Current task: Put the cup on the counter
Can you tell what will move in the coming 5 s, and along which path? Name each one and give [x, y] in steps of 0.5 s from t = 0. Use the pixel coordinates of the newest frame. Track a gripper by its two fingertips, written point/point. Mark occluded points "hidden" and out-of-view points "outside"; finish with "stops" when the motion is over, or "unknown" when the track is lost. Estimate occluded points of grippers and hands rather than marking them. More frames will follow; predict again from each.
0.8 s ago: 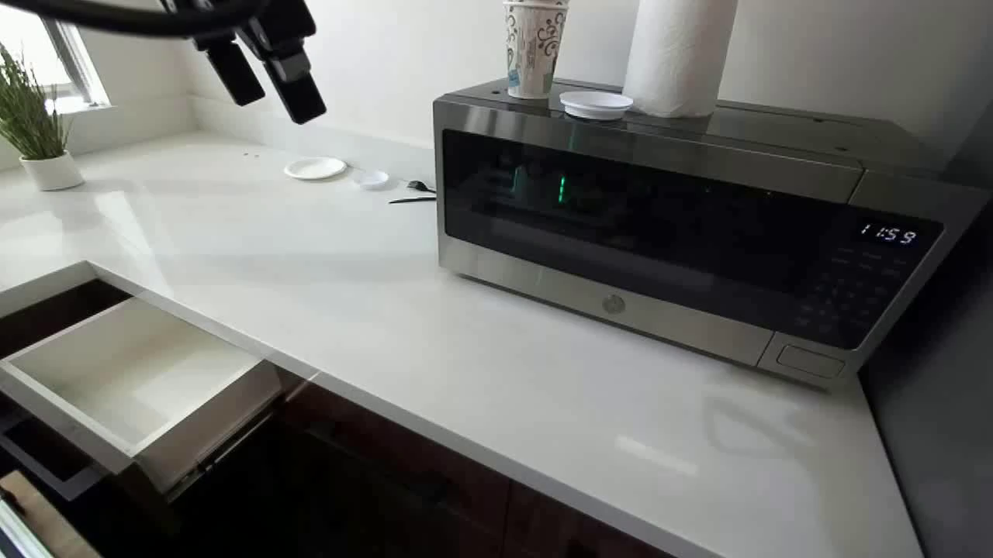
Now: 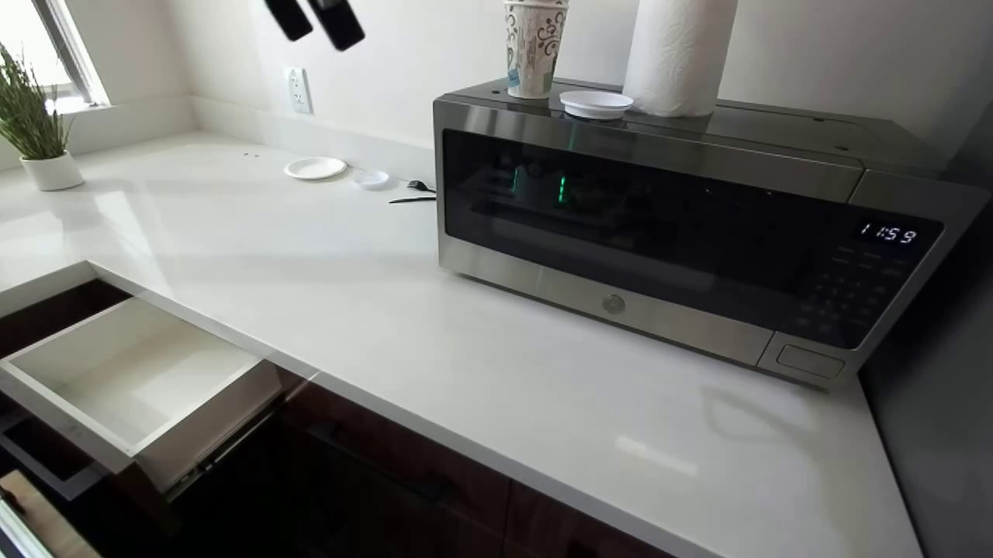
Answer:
patterned paper cup: [532, 45] [532, 45] [532, 45] [532, 45] [532, 45] [532, 45] [532, 45] [532, 45] [532, 45] [530, 44] [514, 85]
gripper: [358, 44]/[312, 39] outside outside outside outside outside [541, 8]/outside [542, 1]/outside [551, 30]/[538, 16] [547, 26]/[544, 22] outside

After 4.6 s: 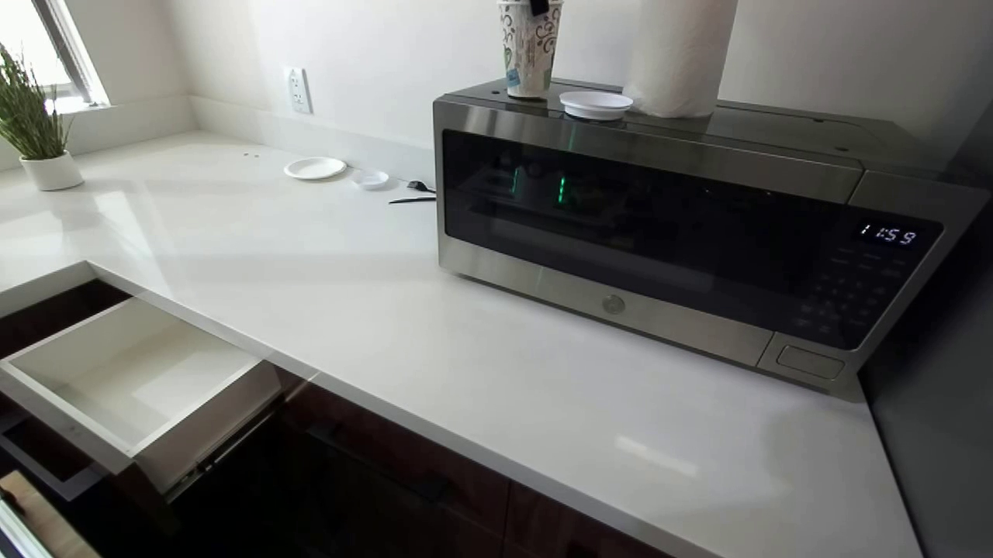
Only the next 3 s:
patterned paper cup: [529, 43] [510, 96] [491, 149] [482, 199] [511, 242] [540, 295] [559, 333]
gripper: [545, 17]/[543, 15] outside outside [460, 193]/[463, 190] [473, 212]/[476, 209] [532, 286]/[534, 283] [543, 344]/[546, 341]

